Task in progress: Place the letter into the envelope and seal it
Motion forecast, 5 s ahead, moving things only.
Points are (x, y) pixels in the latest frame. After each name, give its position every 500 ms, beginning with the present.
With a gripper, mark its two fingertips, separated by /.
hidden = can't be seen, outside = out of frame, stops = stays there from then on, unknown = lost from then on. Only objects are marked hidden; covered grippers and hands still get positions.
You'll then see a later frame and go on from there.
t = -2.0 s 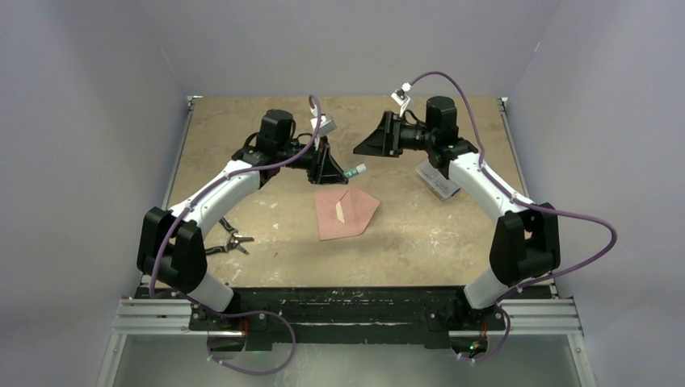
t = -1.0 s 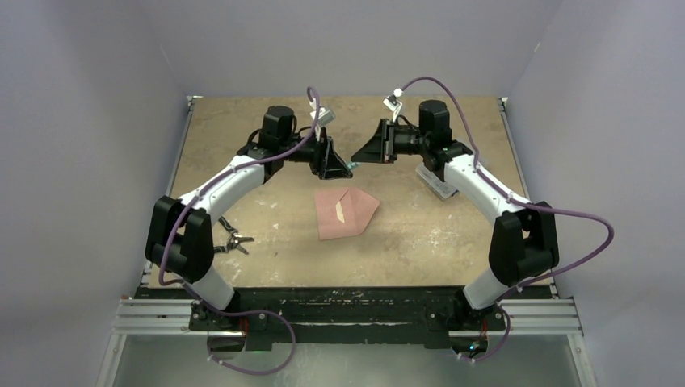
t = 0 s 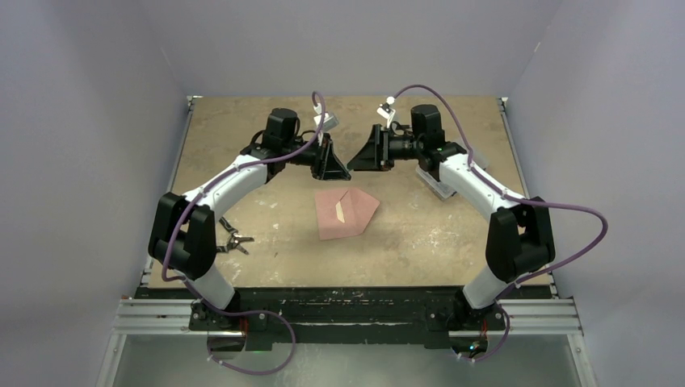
green and white glue stick: (348, 171) (346, 169) (346, 169) (330, 176) (327, 164) (327, 164) (328, 160) (329, 152) (341, 127) (348, 126) (348, 127)
robot's left gripper: (349, 173)/(351, 176) (348, 173)/(349, 176) (348, 173)/(349, 176) (327, 181)/(329, 184) (327, 170)/(329, 173) (327, 168)/(329, 170) (328, 168)/(329, 170) (328, 162)/(330, 164) (345, 133)/(347, 136) (353, 125)/(355, 127) (353, 129)/(358, 134)
robot's right gripper: (348, 165)/(354, 167) (350, 162)/(355, 164) (351, 163)/(352, 163) (394, 138)/(395, 139) (394, 146)/(398, 147) (405, 188)/(409, 188) (403, 192)/(414, 193) (395, 179)/(417, 181) (367, 111)/(385, 116) (347, 111)/(357, 114) (346, 115)/(348, 115)

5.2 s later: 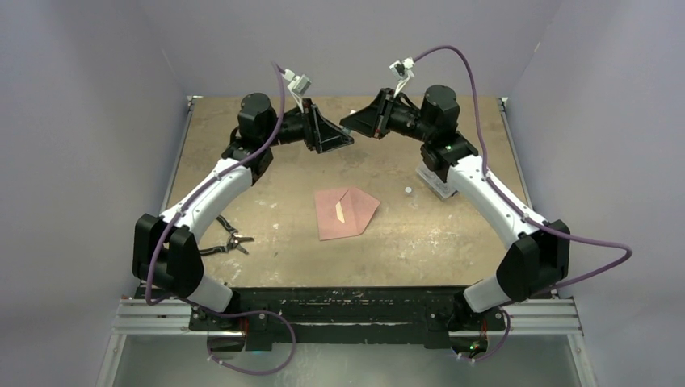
green and white glue stick: (348, 127) (346, 134) (346, 134) (342, 141) (341, 127) (338, 107) (335, 101) (330, 101) (326, 108) stops
robot's left gripper: (347, 133)/(353, 139) (350, 136)/(351, 137) (350, 135)/(351, 137) (347, 135)/(347, 136) (345, 124)/(347, 125) (339, 100)/(340, 100) (337, 98)/(338, 98) (337, 99)/(338, 100) (337, 106)/(340, 106) (336, 106)/(337, 106) (332, 94)/(333, 94)
robot's right gripper: (342, 121)/(344, 120) (338, 123)/(346, 121) (343, 117)/(346, 117) (338, 125)/(340, 124) (349, 133)/(360, 129) (340, 123)/(348, 121) (336, 116)/(338, 116) (329, 114)/(329, 113) (329, 122)/(329, 122) (328, 127)/(331, 125) (334, 122)/(338, 121)

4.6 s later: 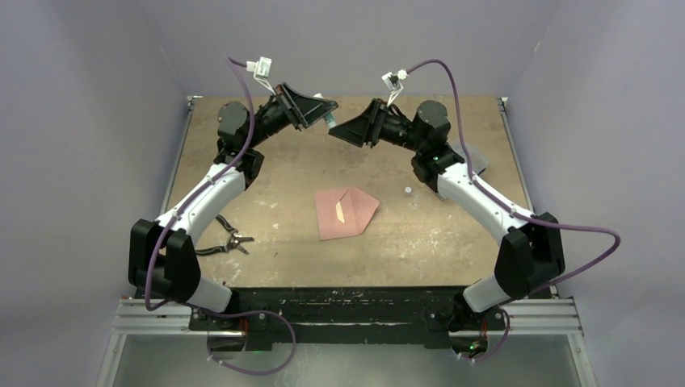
green and white glue stick: (325, 111) (323, 106) (320, 103) (316, 99) (317, 91) (319, 87) (320, 89) (321, 94) stops
robot's left gripper: (335, 102)/(336, 102) (332, 93)/(333, 93) (330, 93)/(331, 93) (323, 87)/(323, 90) (325, 77)/(325, 78) (327, 74)/(328, 74) (327, 76)/(326, 76) (326, 78)/(325, 81) (326, 61)/(327, 58) (331, 84)/(333, 80) (332, 85)/(333, 82)
robot's right gripper: (330, 130)/(336, 128) (333, 120)/(337, 119) (330, 111)/(331, 111) (337, 104)/(337, 104) (333, 87)/(332, 95) (324, 96)/(331, 94) (327, 98)/(327, 99) (344, 91)/(328, 99) (339, 115)/(343, 115) (329, 92)/(343, 88) (327, 98)/(335, 96)

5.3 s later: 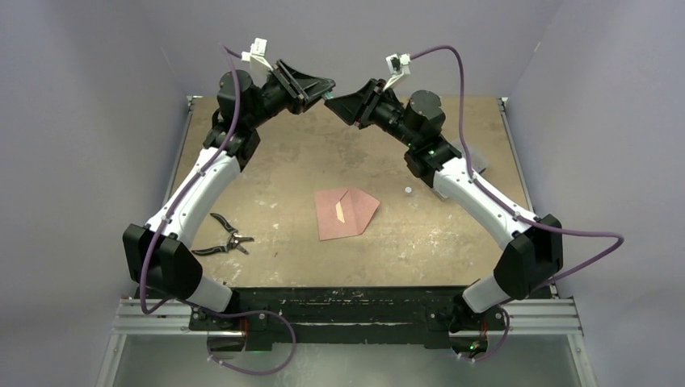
green and white glue stick: (326, 93) (327, 95) (322, 89) (312, 75) (326, 86) (326, 87) (323, 92) (323, 96) (325, 94) (322, 95) (319, 96)
robot's left gripper: (331, 85)/(332, 81) (333, 84)/(334, 81) (335, 95)/(335, 99) (316, 59)/(317, 59) (331, 76)/(331, 73) (332, 75)/(332, 73) (330, 87)/(331, 91) (323, 73)/(325, 77) (332, 93)/(333, 98) (331, 110)/(331, 119) (327, 90)/(328, 95)
robot's right gripper: (327, 101)/(332, 100) (331, 102)/(332, 103) (345, 109)/(341, 112) (337, 97)/(339, 98) (330, 89)/(337, 82) (331, 93)/(332, 92) (335, 101)/(332, 104) (346, 100)/(332, 109) (339, 120)/(348, 101) (341, 132)/(353, 108) (340, 119)/(356, 93)

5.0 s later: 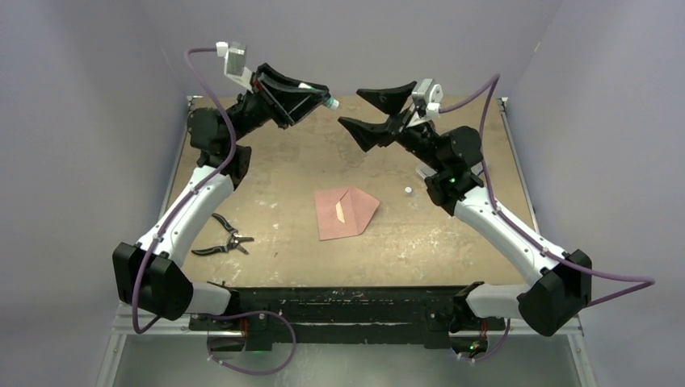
green and white glue stick: (319, 96) (322, 87) (324, 82) stops
robot's left gripper: (327, 87)/(327, 91) (331, 78)/(331, 76) (331, 73)/(329, 70) (330, 71)/(329, 68) (329, 69)/(327, 66) (327, 69)/(322, 62) (321, 69)/(320, 66) (321, 71)/(321, 69) (320, 74)/(318, 71) stops
robot's right gripper: (340, 116)/(357, 90) (326, 96)/(349, 63) (327, 84)/(338, 67) (323, 83)/(334, 66) (322, 82)/(328, 72) (326, 77)/(331, 70) (328, 81)/(333, 74) (324, 86)/(338, 66) (315, 87)/(328, 67) (313, 85)/(323, 67) (311, 79)/(316, 71)

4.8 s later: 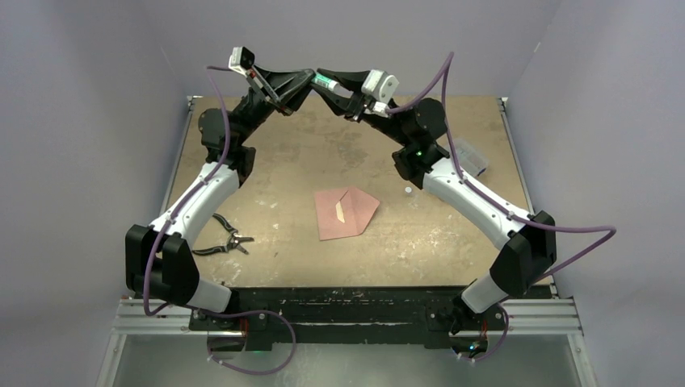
robot's left gripper: (316, 74)/(313, 71) (320, 78)/(311, 69) (312, 116)/(315, 106) (309, 173)/(315, 170) (326, 197)/(328, 196) stops
robot's right gripper: (311, 81)/(318, 69) (313, 76)/(317, 69) (331, 92)/(336, 88) (338, 191)/(343, 189) (333, 208)/(338, 207) (332, 211)/(337, 210) (332, 212)/(337, 211) (334, 205)/(339, 204) (332, 203)/(337, 202) (335, 208)/(340, 207) (332, 200)/(337, 199)

